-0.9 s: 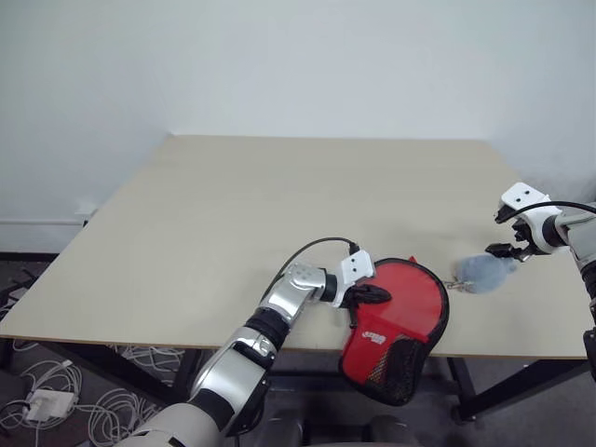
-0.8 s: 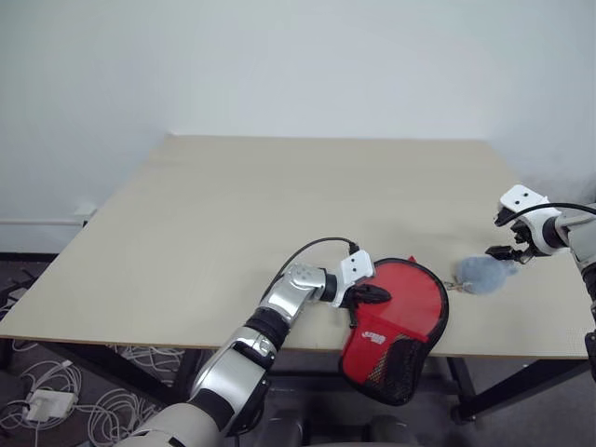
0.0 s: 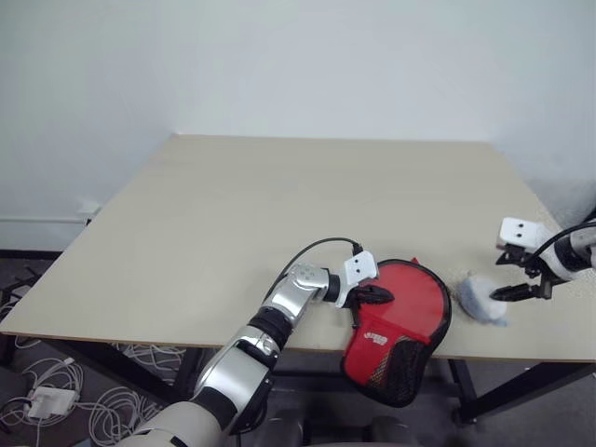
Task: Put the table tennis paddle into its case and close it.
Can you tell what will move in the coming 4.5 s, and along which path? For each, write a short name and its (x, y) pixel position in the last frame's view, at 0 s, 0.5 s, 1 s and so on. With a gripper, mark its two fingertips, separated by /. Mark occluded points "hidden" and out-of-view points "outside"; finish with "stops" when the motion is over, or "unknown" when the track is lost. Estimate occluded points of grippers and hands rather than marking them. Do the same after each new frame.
blue and white plush keychain: (481, 300) (473, 306) (476, 304) (483, 324) (484, 359) (481, 401) (473, 432) (460, 443) (437, 430) (413, 417)
left gripper: (394, 299)/(391, 294) (394, 299)/(391, 294) (394, 299)/(391, 294) (395, 300)/(392, 295) (396, 300)/(393, 295) (396, 301)/(393, 296) (396, 302)/(393, 297) (394, 302)/(391, 297) (362, 284)/(355, 266) (330, 266)/(318, 234)
right gripper: (490, 296)/(495, 263) (465, 313)/(471, 282) (472, 301)/(477, 287) (482, 323)/(486, 303) (486, 359)/(485, 336) (490, 404)/(481, 380) (487, 441)/(473, 413) outside outside (401, 298)/(401, 254)

